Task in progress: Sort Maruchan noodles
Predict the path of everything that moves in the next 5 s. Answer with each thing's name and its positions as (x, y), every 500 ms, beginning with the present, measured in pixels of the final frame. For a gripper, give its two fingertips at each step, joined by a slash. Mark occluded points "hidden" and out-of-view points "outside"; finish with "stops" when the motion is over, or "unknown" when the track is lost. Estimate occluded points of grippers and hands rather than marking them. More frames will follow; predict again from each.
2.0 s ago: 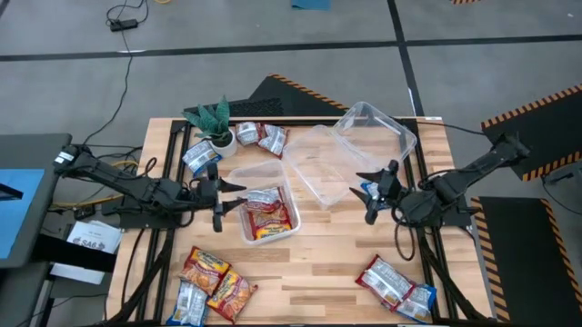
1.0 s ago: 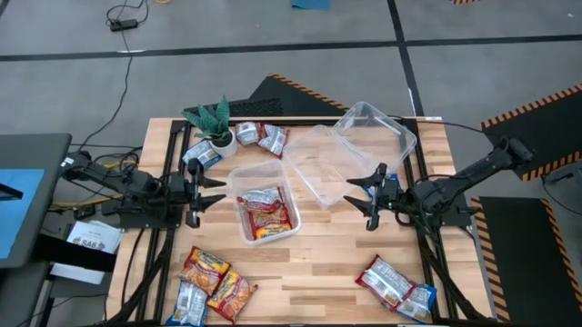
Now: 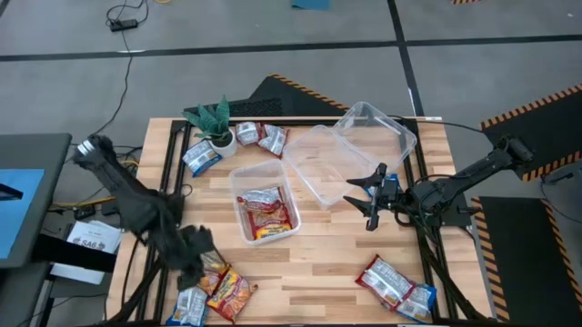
robot's left gripper: (203, 269)/(204, 277) (195, 267)/(198, 277) (196, 268)/(199, 276) (192, 267)/(195, 276) (193, 267)/(194, 271) (201, 268)/(201, 268) (205, 261)/(205, 261) (202, 266)/(203, 269) (204, 263)/(207, 273) (206, 265)/(210, 274) (198, 264)/(204, 273)

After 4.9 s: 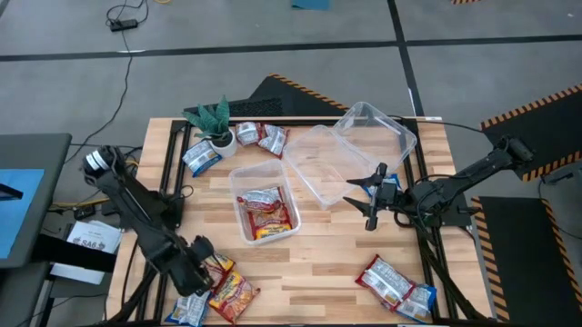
red and yellow noodle packet: (209, 270) (210, 269) (210, 268) (208, 263) (206, 262) (206, 264) (206, 264) (206, 264) (206, 264) (209, 263) (206, 258)
robot's left gripper: (198, 268)/(205, 277) (198, 257)/(204, 266) (199, 257)/(202, 262) (199, 249)/(199, 249) (205, 248)/(205, 248) (199, 260)/(201, 263) (199, 247)/(208, 263) (197, 243)/(209, 260) (197, 246)/(208, 264) (203, 246)/(210, 256) (204, 245)/(204, 246)

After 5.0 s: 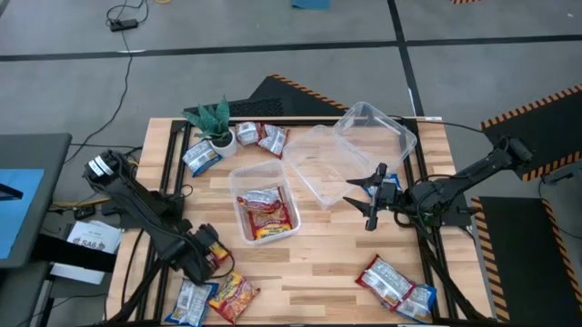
red and yellow noodle packet: (206, 258) (209, 253) (229, 224) (259, 187) (301, 158) (317, 151) (314, 163) (313, 167) stops
robot's left gripper: (204, 245)/(204, 246) (207, 249)/(207, 249) (226, 211)/(226, 211) (255, 178)/(255, 178) (306, 150)/(306, 150) (314, 140)/(315, 144) (302, 132)/(307, 145) (263, 172)/(263, 188) (245, 183)/(243, 200) stops
robot's right gripper: (343, 197)/(347, 181) (343, 197)/(347, 181) (343, 197)/(347, 181) (343, 194)/(347, 178) (344, 190)/(349, 174) (346, 196)/(349, 179) (345, 197)/(348, 181) (344, 199)/(347, 182) (346, 215)/(344, 198) (376, 270)/(381, 259) (382, 278)/(392, 268)

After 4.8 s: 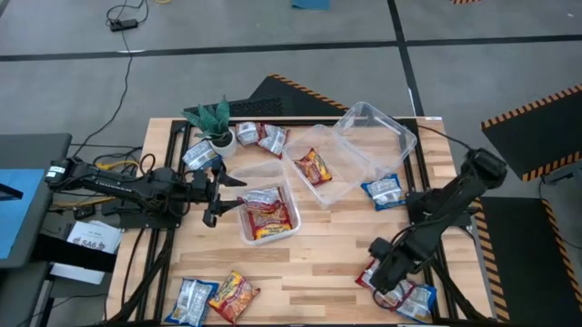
red and white noodle packet: (386, 282) (383, 283) (375, 279) (347, 258) (327, 235) (327, 202) (327, 177) stops
robot's left gripper: (247, 184)/(244, 201) (246, 184)/(245, 201) (246, 184)/(245, 201) (246, 184)/(245, 201) (246, 182)/(245, 199) (246, 181)/(245, 198) (246, 176)/(246, 192) (246, 184)/(244, 200) (244, 213)/(236, 229) (228, 267)/(226, 284) (226, 285)/(226, 301)
robot's right gripper: (385, 281)/(395, 271) (379, 276)/(388, 265) (373, 266)/(373, 266) (348, 256)/(348, 256) (330, 223)/(330, 223) (331, 159)/(332, 159) (325, 162)/(331, 155) (330, 180)/(336, 165) (337, 195)/(344, 181) (335, 190)/(343, 176) (335, 190)/(343, 176)

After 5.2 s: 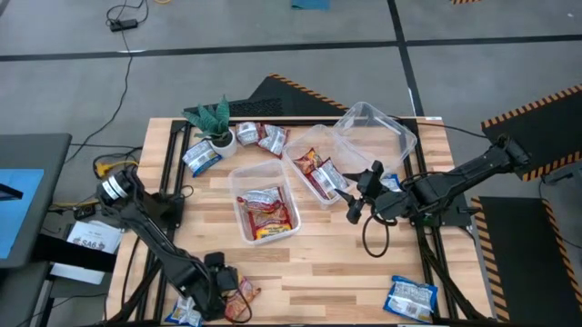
orange and yellow noodle packet: (234, 297) (240, 298) (243, 300) (267, 232) (298, 162) (309, 150) (309, 156) stops
robot's left gripper: (229, 283)/(228, 299) (232, 285)/(232, 287) (235, 296)/(235, 296) (259, 224)/(259, 224) (293, 147)/(293, 147) (311, 139)/(312, 140) (301, 126)/(306, 137) (261, 147)/(264, 160) (239, 167)/(239, 179) (237, 161)/(238, 172) (255, 118)/(264, 125)
robot's right gripper: (335, 190)/(343, 176) (335, 190)/(343, 176) (335, 190)/(343, 176) (334, 189)/(342, 175) (334, 187)/(342, 173) (334, 187)/(342, 173) (334, 187)/(342, 173) (335, 188)/(343, 174) (334, 185)/(343, 172) (316, 171)/(326, 159) (314, 184)/(321, 170)

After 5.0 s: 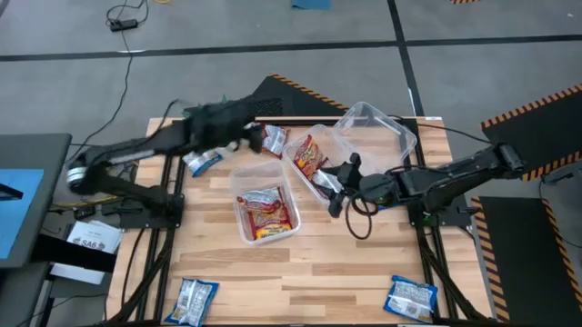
robot's left gripper: (255, 118)/(264, 125) (272, 127)/(281, 133) (269, 131)/(278, 136) (281, 135)/(289, 139) (273, 130)/(282, 133) (276, 139)/(285, 142) (273, 142)/(282, 147) (272, 141)/(277, 144) (271, 138)/(271, 138) (267, 119)/(267, 119) (273, 122)/(274, 122)
robot's right gripper: (314, 184)/(321, 170) (320, 193)/(326, 177) stops

